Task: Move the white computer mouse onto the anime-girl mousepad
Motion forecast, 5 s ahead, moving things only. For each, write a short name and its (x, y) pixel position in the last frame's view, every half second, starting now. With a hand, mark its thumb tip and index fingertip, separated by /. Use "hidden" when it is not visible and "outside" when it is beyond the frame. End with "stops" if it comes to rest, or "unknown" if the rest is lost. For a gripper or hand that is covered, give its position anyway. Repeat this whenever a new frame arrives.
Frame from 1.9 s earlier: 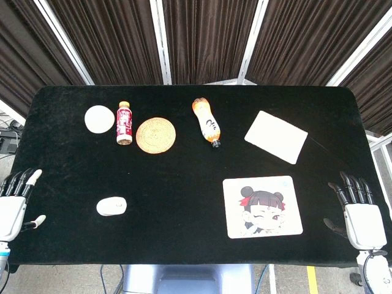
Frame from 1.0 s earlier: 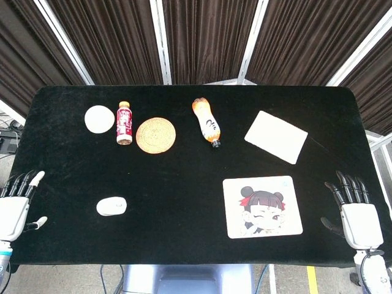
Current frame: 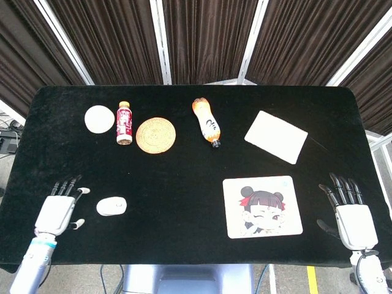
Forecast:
white computer mouse: (111, 206) (111, 206) (111, 206) (114, 205) (131, 194) (163, 184) (194, 186) (201, 189) stops
left robot hand: (84, 220)/(89, 191) (101, 219)/(107, 192) (108, 218)/(113, 194) (112, 215)/(116, 194) (127, 204)/(134, 183) (158, 193)/(166, 172) (189, 194)/(198, 175) (195, 200)/(213, 165) (156, 189)/(168, 151) (86, 216)/(91, 171) (57, 228)/(56, 183)
right robot hand: (317, 221)/(318, 185) (317, 221)/(318, 185) (316, 221)/(318, 185) (316, 220)/(318, 184) (319, 218)/(322, 183) (326, 215)/(332, 180) (333, 213)/(341, 177) (333, 213)/(340, 178) (325, 216)/(330, 181) (309, 218)/(316, 177) (266, 217)/(267, 175)

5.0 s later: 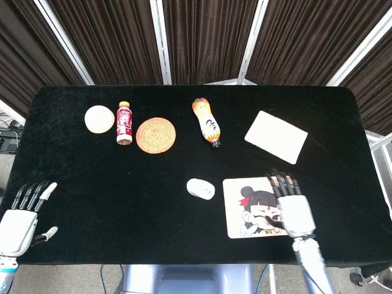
white computer mouse: (201, 189) (201, 189) (201, 189) (201, 189) (201, 183) (202, 183) (202, 183) (215, 182) (234, 187) (256, 198) (264, 203)
left robot hand: (57, 228)/(56, 183) (56, 227)/(53, 182) (56, 227)/(51, 182) (56, 227)/(53, 182) (59, 227)/(57, 182) (61, 228)/(60, 183) (61, 228)/(60, 183) (61, 228)/(62, 183) (63, 230)/(65, 185) (66, 232)/(68, 187) (66, 233)/(68, 188)
right robot hand: (266, 217)/(267, 175) (224, 212)/(223, 175) (202, 209)/(203, 175) (197, 205)/(199, 176) (202, 194)/(205, 172) (203, 194)/(207, 172) (204, 194)/(207, 172) (216, 193)/(218, 171) (235, 197)/(236, 175) (256, 209)/(255, 187) (265, 213)/(267, 191)

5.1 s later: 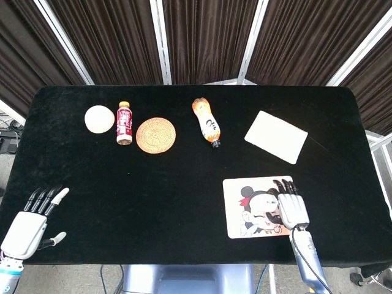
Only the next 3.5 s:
white computer mouse: (265, 204) (270, 210) (269, 212) (269, 209) (270, 200) (266, 196) (259, 196) (259, 198)
right robot hand: (266, 213)/(268, 192) (272, 219)/(273, 196) (271, 222)/(272, 197) (270, 218)/(272, 193) (275, 210)/(277, 177) (274, 203)/(276, 165) (270, 199)/(270, 163) (285, 201)/(286, 166)

